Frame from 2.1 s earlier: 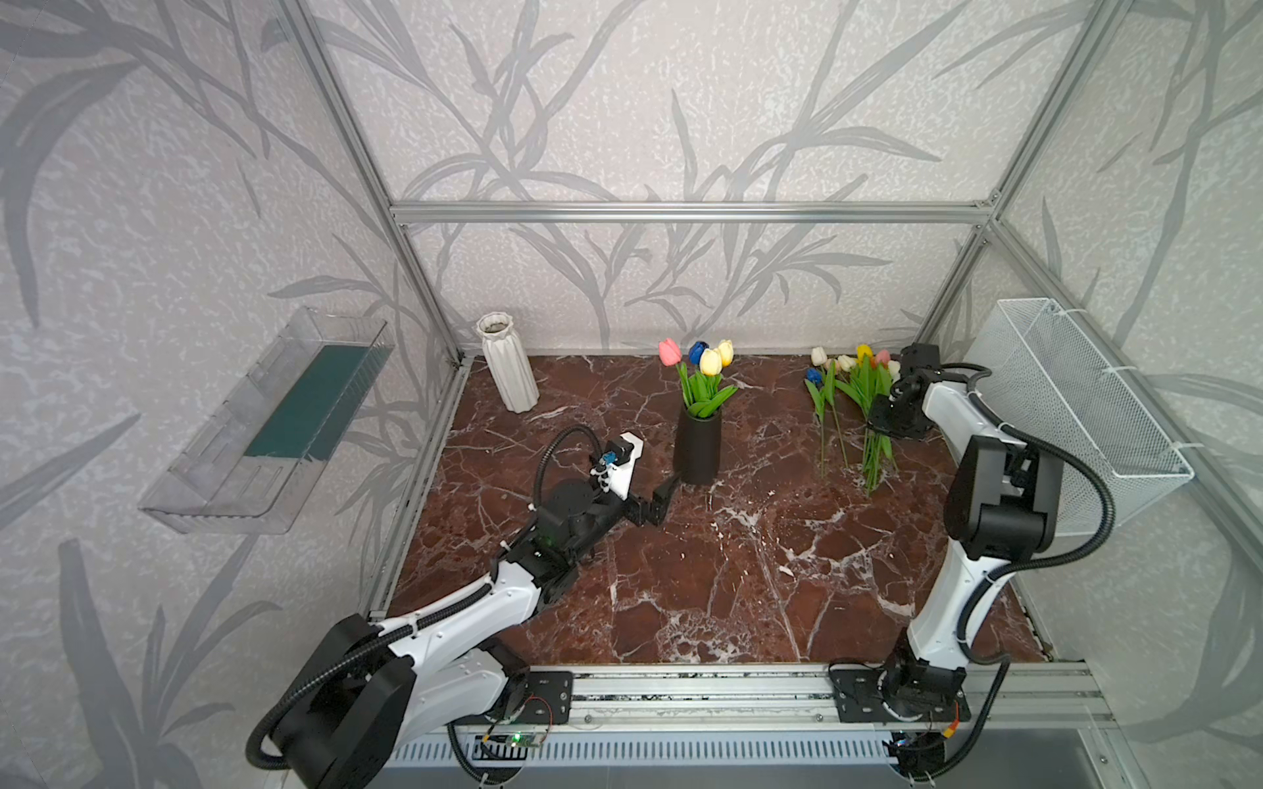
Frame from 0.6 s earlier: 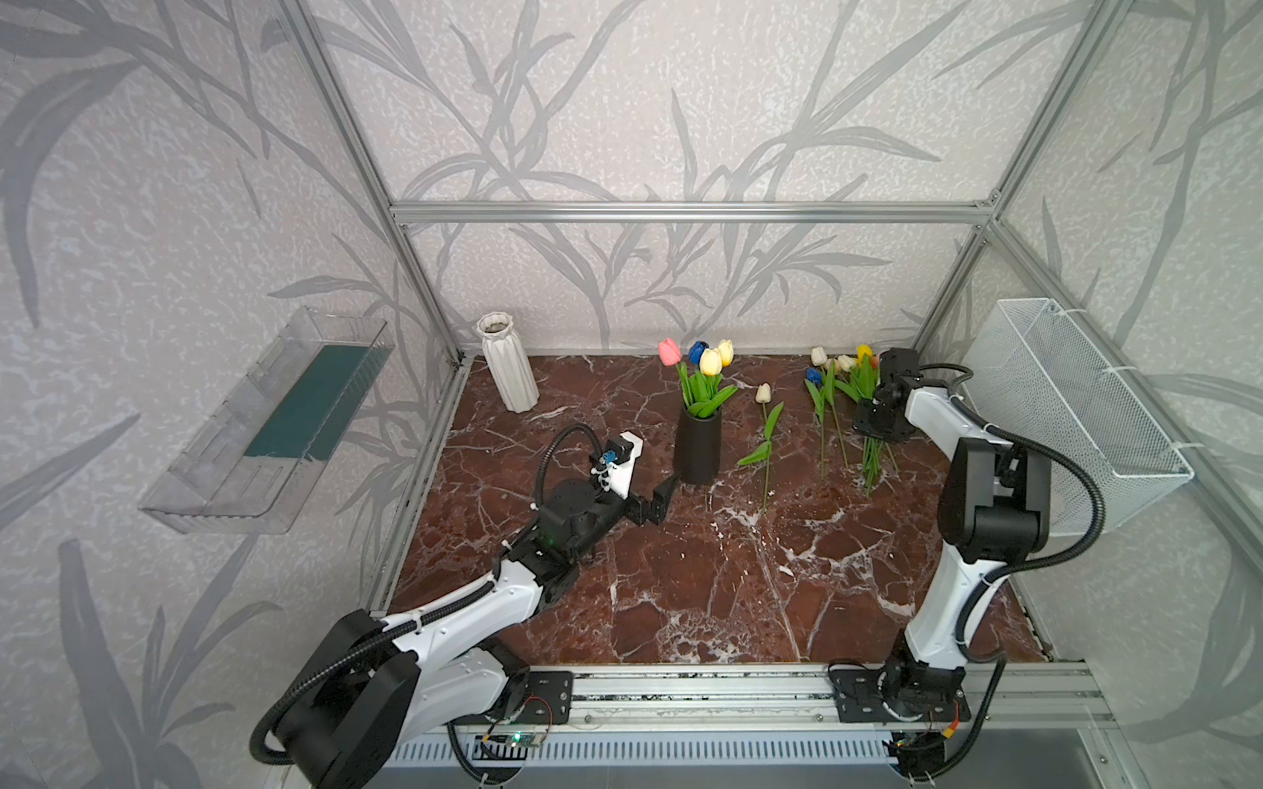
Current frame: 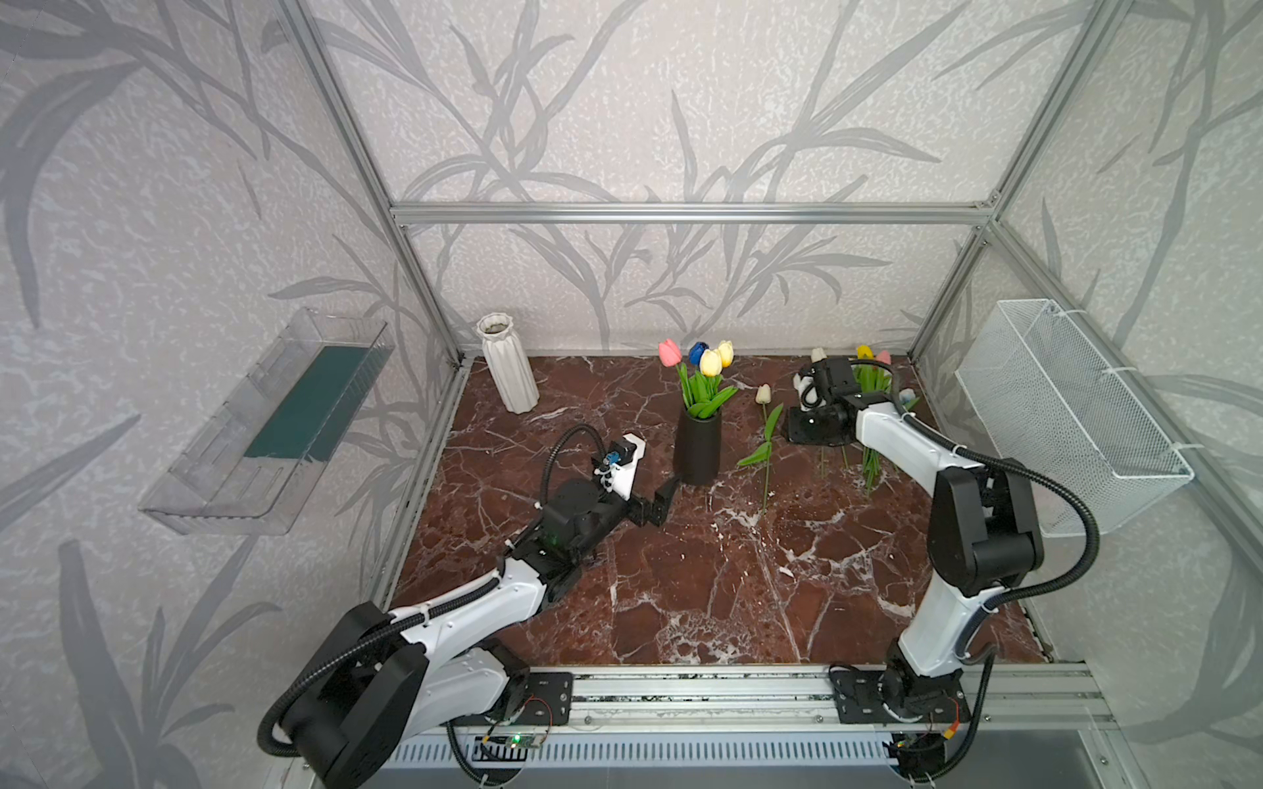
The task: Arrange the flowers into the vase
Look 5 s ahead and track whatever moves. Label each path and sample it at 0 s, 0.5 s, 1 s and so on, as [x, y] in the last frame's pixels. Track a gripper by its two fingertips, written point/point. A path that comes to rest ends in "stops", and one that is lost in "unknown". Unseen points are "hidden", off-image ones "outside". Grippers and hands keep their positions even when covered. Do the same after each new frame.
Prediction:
cream tulip: [764, 440] [764, 440] [766, 417] [770, 391] [732, 355] [714, 341] [712, 341] [696, 367] [680, 393] stops
robot's left gripper: [636, 448]/[680, 476] [637, 449]/[680, 477] [637, 449]/[680, 477] [634, 445]/[679, 473] [633, 443]/[678, 471] [628, 440]/[674, 468] [629, 442]/[675, 469] [629, 443]/[675, 470] [630, 444]/[675, 471] [629, 423]/[666, 440] [640, 405]/[676, 425]
robot's right gripper: [785, 432]/[801, 433] [768, 456]/[780, 456] [767, 458]/[768, 458] [773, 415]/[773, 415] [729, 384]/[730, 384] [712, 361]/[713, 361] [713, 359]/[713, 358] [702, 385]/[703, 385] [700, 396]/[717, 381] [730, 380]/[751, 366] [817, 372]/[834, 373]

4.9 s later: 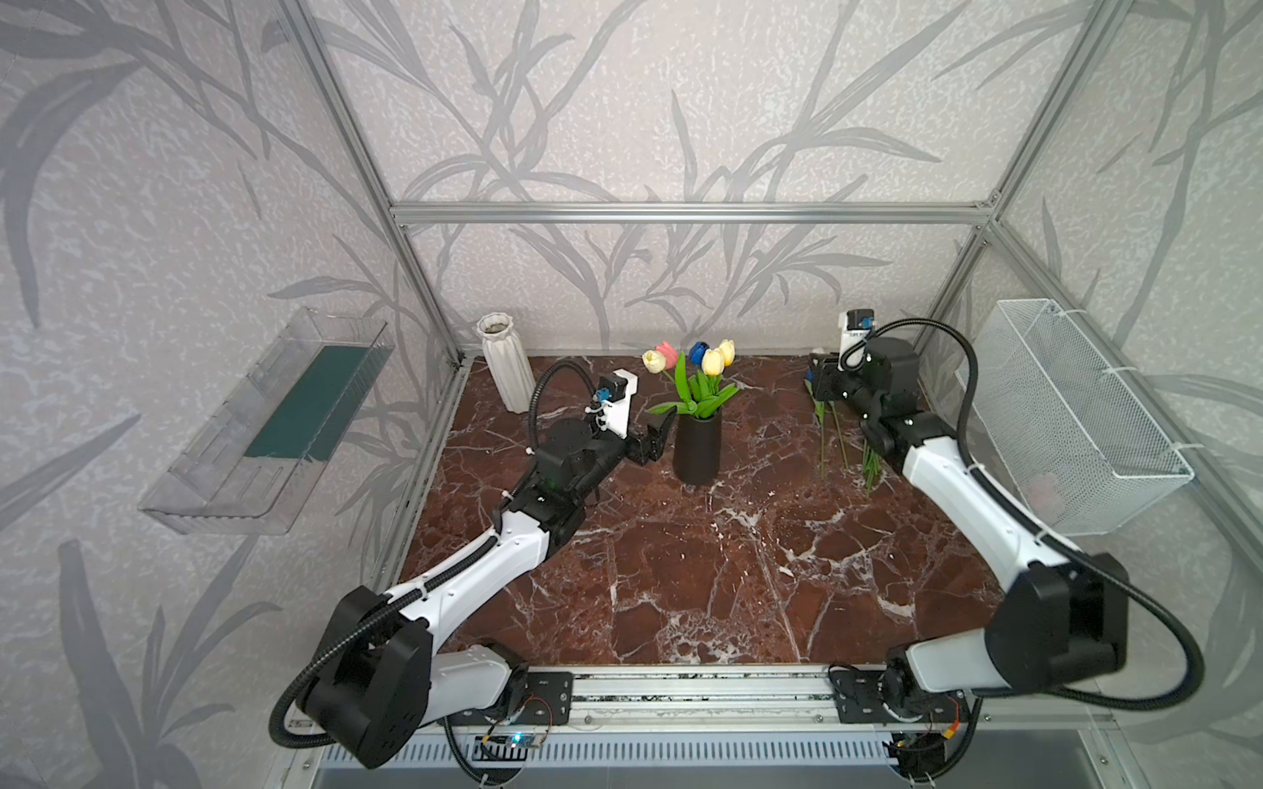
white tulip: [829, 396] [829, 396] [829, 396] [830, 396] [822, 384] [801, 352] [780, 320] [754, 328] [729, 336] [720, 356] [713, 393]
robot's left gripper: [639, 390]/[676, 409] [638, 433]/[674, 462] [641, 454]/[676, 481] [640, 453]/[675, 480] [637, 451]/[673, 477] [633, 442]/[671, 468] stops
robot's right gripper: [807, 358]/[826, 357] [821, 418]/[833, 420] [833, 410]/[846, 412] [829, 404]/[835, 405] [831, 413]/[833, 413] [821, 359]/[823, 360] [763, 343]/[765, 342] [728, 333]/[730, 332] [720, 344]/[722, 343] [715, 372]/[717, 371] [709, 393]/[724, 383]

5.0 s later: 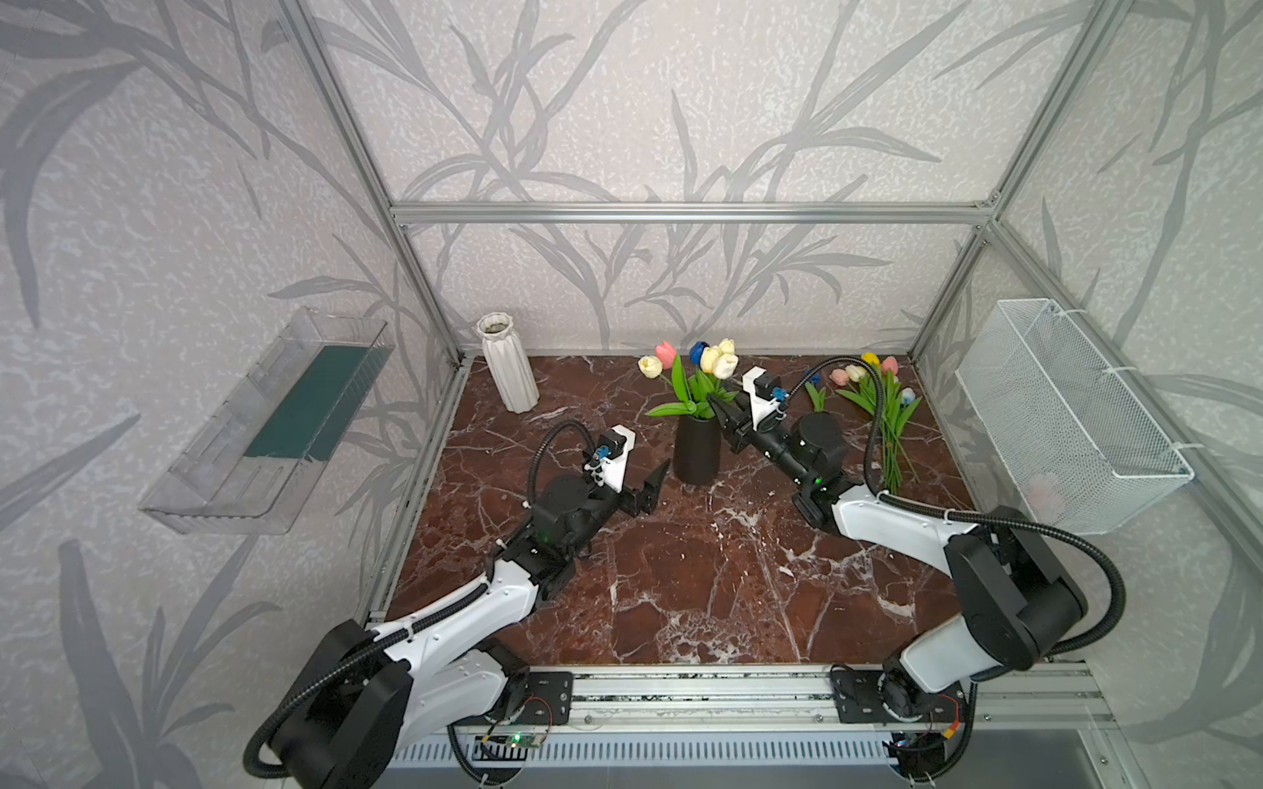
dark blue tulip: [819, 414] [819, 414] [819, 414] [819, 414] [820, 413] [808, 384] [766, 360] [684, 375] [674, 372] [682, 365] [692, 353]
robot's left gripper: [628, 438]/[669, 462] [629, 438]/[670, 462] [654, 444]/[690, 475] [680, 460]/[712, 496] [674, 454]/[708, 488] [642, 452]/[683, 480] [612, 445]/[650, 459] stops
robot's right gripper: [709, 394]/[724, 383] [726, 388]/[750, 372] [813, 373]/[839, 373] [820, 414]/[838, 417] [815, 424]/[830, 426] [811, 429]/[812, 429] [767, 357]/[768, 357] [678, 390]/[679, 389] [658, 392]/[659, 392] [687, 365]/[688, 364] [701, 351]/[702, 350]

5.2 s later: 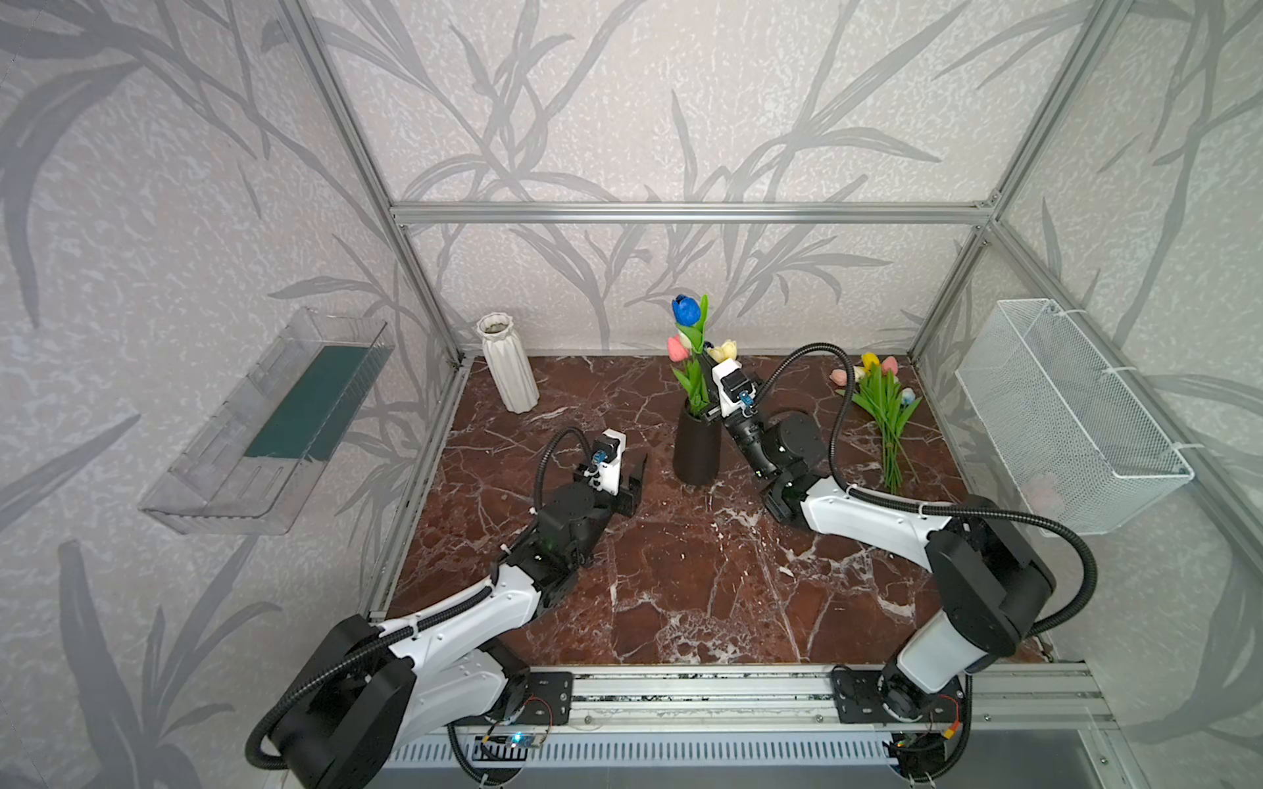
dark blue tulip: [695, 349] [689, 357] [687, 361] [695, 374] [702, 384] [703, 390] [705, 396] stops
robot's left gripper: [615, 445]/[645, 456] [617, 446]/[646, 457] [617, 446]/[647, 457] [618, 447]/[648, 458] [621, 446]/[651, 457] [621, 446]/[651, 457] [622, 445]/[653, 457] [624, 419]/[659, 433] [635, 436]/[668, 452] stops
robot's right gripper: [700, 351]/[702, 351] [695, 363]/[696, 362] [695, 373]/[696, 373] [696, 387]/[704, 381] [708, 385]/[714, 381] [706, 385]/[707, 384] [700, 395]/[713, 386] [749, 383]/[775, 368] [854, 373]/[878, 376] [872, 423]/[901, 427] [865, 430]/[895, 437]

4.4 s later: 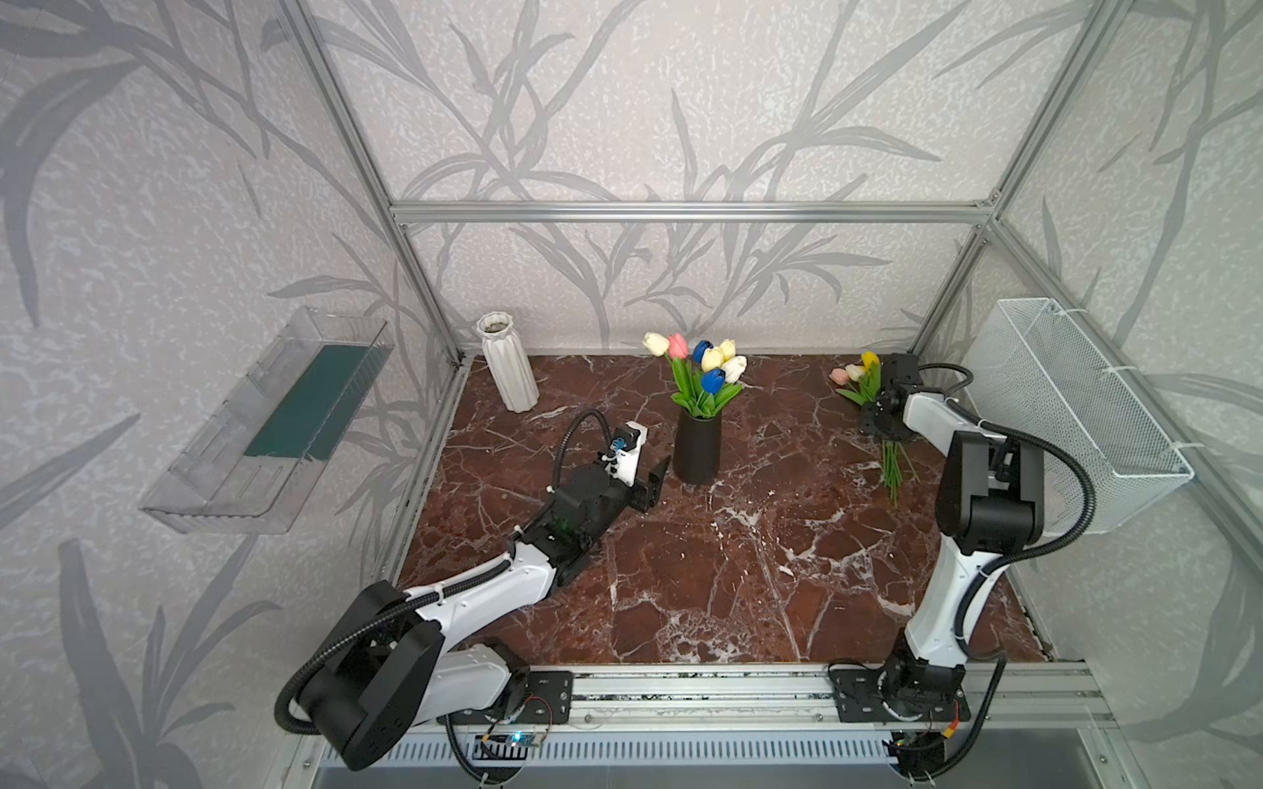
cream tulip: [874, 418] [872, 416] [843, 415] [793, 417] [783, 418] stops
yellow tulip: [882, 416] [878, 414] [849, 413] [798, 415] [787, 416] stops
pink tulip: [890, 420] [886, 418] [856, 417] [805, 419] stops
peach tulip: [868, 416] [865, 414] [836, 413] [787, 416] stops
robot's right gripper: [869, 427]/[896, 432] [869, 429]/[900, 436] [849, 434]/[865, 437] [785, 443]/[803, 441] [794, 431]/[807, 431] [783, 428]/[788, 428] [784, 424]/[785, 424] [786, 396]/[798, 396] [781, 430]/[791, 429] stops

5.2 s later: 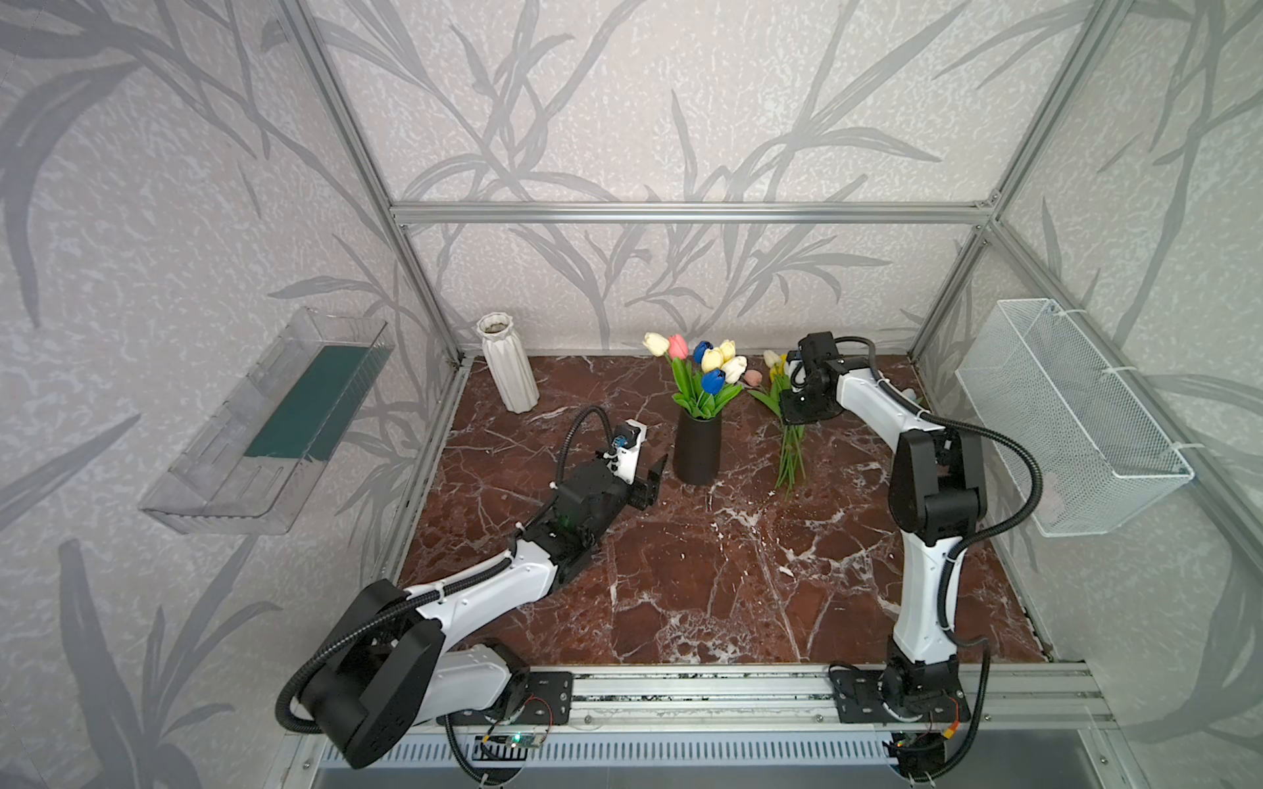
cream tulip: [785, 406] [810, 342] [802, 314] [779, 310] [763, 318] [737, 341] [744, 357] [737, 357] [730, 360] [720, 373] [722, 377]
robot's right gripper: [789, 417]/[790, 417] [798, 380]/[799, 380] [776, 340]/[777, 340] [753, 337]/[754, 337] [737, 345]/[738, 345] [720, 374]/[721, 374] [719, 387]/[728, 379] [726, 383]/[727, 382] [722, 377]/[722, 376] [717, 384]/[731, 375] [723, 401]/[746, 381]

